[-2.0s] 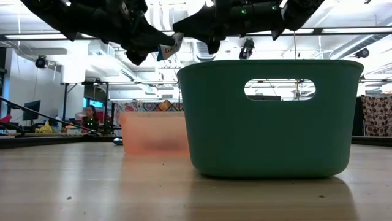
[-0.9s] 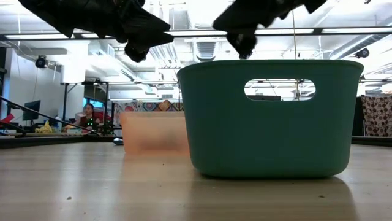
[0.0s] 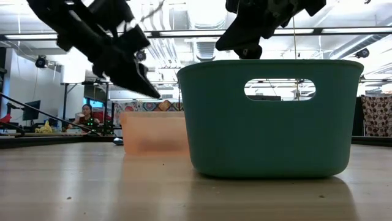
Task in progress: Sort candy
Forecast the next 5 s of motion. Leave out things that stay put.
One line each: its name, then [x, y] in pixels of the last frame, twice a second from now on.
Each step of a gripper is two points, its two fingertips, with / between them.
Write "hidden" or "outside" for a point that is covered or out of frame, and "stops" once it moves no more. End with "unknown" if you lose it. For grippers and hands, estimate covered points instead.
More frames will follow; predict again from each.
robot's left gripper: [158, 97]/[156, 97] [162, 120]/[158, 121] [168, 126]/[164, 128] [166, 134]/[162, 136] [165, 141]/[162, 143] [164, 138]/[163, 139] [169, 102]/[169, 102] outside [227, 16]/[227, 16] [239, 72]/[238, 70] [225, 73]/[222, 68]
robot's right gripper: [217, 57]/[217, 57] [217, 61]/[217, 61] [222, 67]/[222, 67] [223, 68]/[223, 68] [223, 68]/[223, 69] [223, 69]/[223, 69] [224, 62]/[224, 62] [236, 14]/[236, 14] outside [256, 2]/[256, 2] [256, 18]/[256, 18]

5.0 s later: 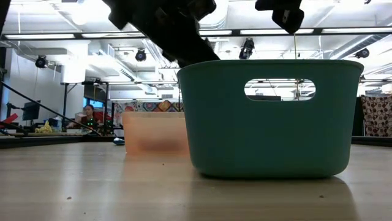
robot's left gripper: [225, 73]/[222, 68] [181, 36]/[177, 31] [147, 32]/[145, 27] [137, 35]/[136, 30] [137, 36]/[136, 32] [137, 36]/[135, 33] [137, 37]/[136, 33] [139, 44]/[138, 41] [139, 45]/[138, 41] [136, 50]/[135, 46] [137, 51]/[137, 48]
robot's right gripper: [256, 18]/[256, 18] [271, 69]/[271, 69] [285, 97]/[285, 97] [289, 121]/[293, 121] [296, 144]/[305, 142] [298, 145]/[302, 144] [294, 135]/[295, 135] [254, 91]/[255, 91] [213, 69]/[213, 69] [207, 94]/[208, 95] [206, 95]/[211, 98]

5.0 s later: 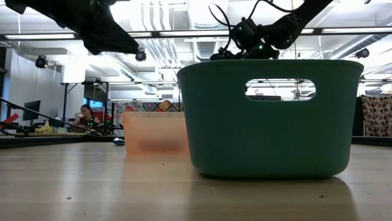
silver and blue wrapped candy: [121, 141] [121, 141] [121, 141] [121, 141] [121, 141] [121, 141] [119, 140] [123, 118] [143, 64] [162, 34] [178, 26]
robot's left gripper: [137, 51]/[137, 48] [139, 58]/[140, 57] [136, 85]/[136, 85] [124, 103]/[124, 103] [118, 130]/[121, 130] [113, 141]/[123, 141] [116, 144]/[118, 144] [121, 124]/[122, 124] [147, 67]/[147, 67] [166, 32]/[166, 32] [183, 25]/[183, 25]
robot's right gripper: [206, 95]/[211, 98] [223, 94]/[228, 98] [226, 88]/[231, 93] [235, 94]/[239, 98] [235, 96]/[239, 99] [234, 98]/[238, 101] [234, 97]/[238, 101] [229, 94]/[232, 97] [197, 62]/[199, 66] [190, 27]/[191, 35] [189, 20]/[191, 33]

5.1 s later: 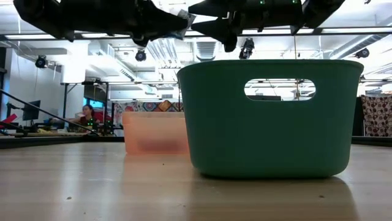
silver and blue wrapped candy: [181, 25] [185, 26] [188, 27] [201, 31] [226, 45] hidden hidden hidden hidden hidden hidden
robot's left gripper: [185, 25]/[186, 24] [192, 25]/[192, 24] [191, 29]/[192, 27] [190, 49]/[191, 42] [173, 55]/[172, 49] [162, 45]/[160, 38] [162, 51]/[161, 43] [162, 51]/[160, 44] [161, 52]/[159, 46] [170, 29]/[167, 22] [171, 23]/[169, 16]
robot's right gripper: [189, 20]/[191, 33] [189, 19]/[190, 29] [190, 23]/[190, 24] [194, 16]/[194, 17] [222, 46]/[222, 47] [230, 56]/[230, 58] [227, 48]/[226, 60] [244, 52]/[243, 64] [340, 59]/[326, 70] outside outside

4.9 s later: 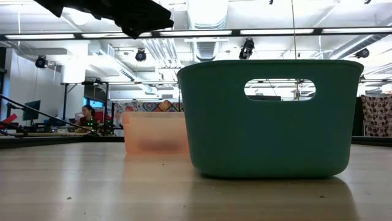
red wrapped candy: hidden hidden hidden hidden hidden hidden [292, 25] [247, 17] [197, 33] [173, 66] hidden
robot's left gripper: [171, 23]/[169, 16] [171, 25]/[169, 18] [173, 37]/[171, 30] [179, 39]/[177, 33] [178, 39]/[177, 34] [178, 40]/[177, 34] [165, 53]/[162, 48] [154, 62]/[151, 58] [148, 69]/[145, 64] [132, 55]/[130, 49] [135, 39]/[134, 30]
robot's right gripper: outside outside outside outside outside outside [339, 58]/[338, 58] [240, 15]/[240, 15] [186, 30]/[187, 30] [173, 69]/[174, 69] [166, 82]/[168, 83]

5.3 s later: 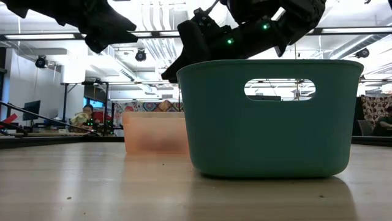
robot's left gripper: [136, 39]/[135, 30] [138, 45]/[137, 36] [142, 51]/[141, 43] [144, 50]/[144, 41] [144, 50]/[144, 41] [144, 50]/[144, 42] [144, 50]/[144, 42] [144, 50]/[144, 42] [145, 47]/[144, 42] [148, 40]/[146, 36] [148, 39]/[146, 37]
robot's right gripper: [165, 85]/[170, 88] [203, 74]/[206, 76] [250, 103]/[251, 103] [245, 129]/[245, 129] [242, 150]/[243, 150] [267, 144]/[268, 144] [276, 125]/[276, 125] [277, 137]/[275, 133] [265, 144]/[261, 140] [262, 154]/[258, 152] [262, 157]/[261, 156]

